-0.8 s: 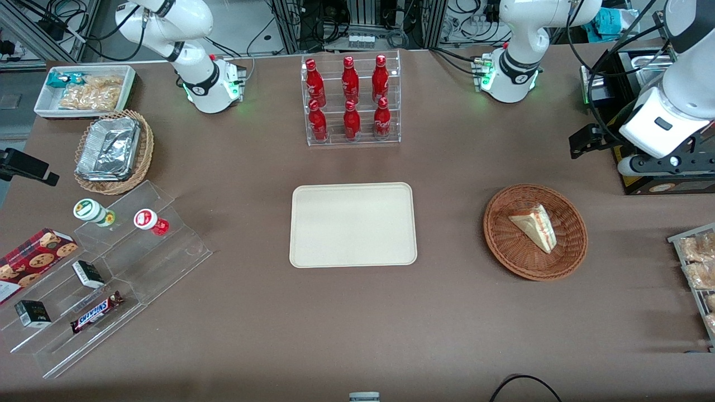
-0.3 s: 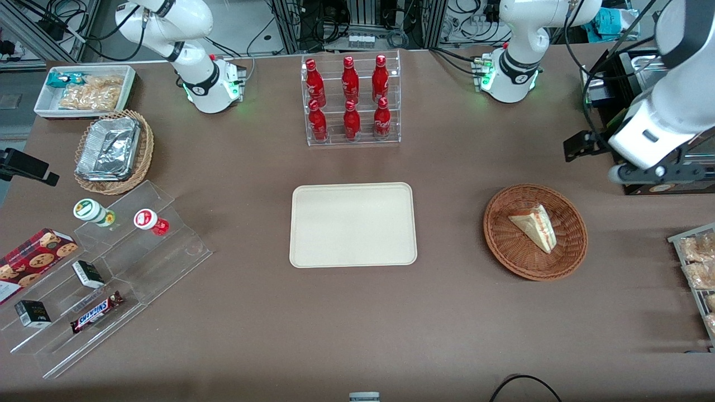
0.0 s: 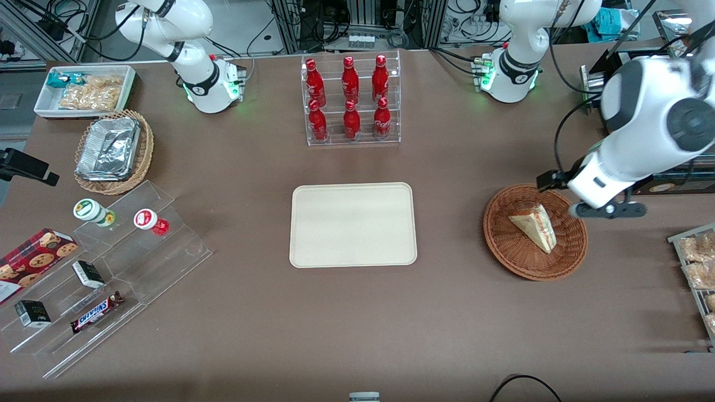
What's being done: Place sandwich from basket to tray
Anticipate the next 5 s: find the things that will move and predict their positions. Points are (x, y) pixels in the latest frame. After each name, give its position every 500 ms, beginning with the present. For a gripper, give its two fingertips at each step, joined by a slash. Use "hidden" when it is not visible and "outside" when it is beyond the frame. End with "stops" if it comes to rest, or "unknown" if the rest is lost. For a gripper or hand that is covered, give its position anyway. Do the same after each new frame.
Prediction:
triangular sandwich: (536, 227) (536, 227) (536, 227) (524, 225) (509, 223) (450, 229) (385, 229) (353, 225) stops
gripper: (542, 189)/(580, 189) (529, 210)/(559, 200) (528, 224)/(547, 203) (526, 222)/(538, 208) (523, 212)/(527, 208) (447, 209)/(452, 208) (369, 209)/(373, 209) (349, 208)/(353, 207) (341, 211)/(359, 208) (356, 204)/(387, 195) (425, 207)/(459, 199)

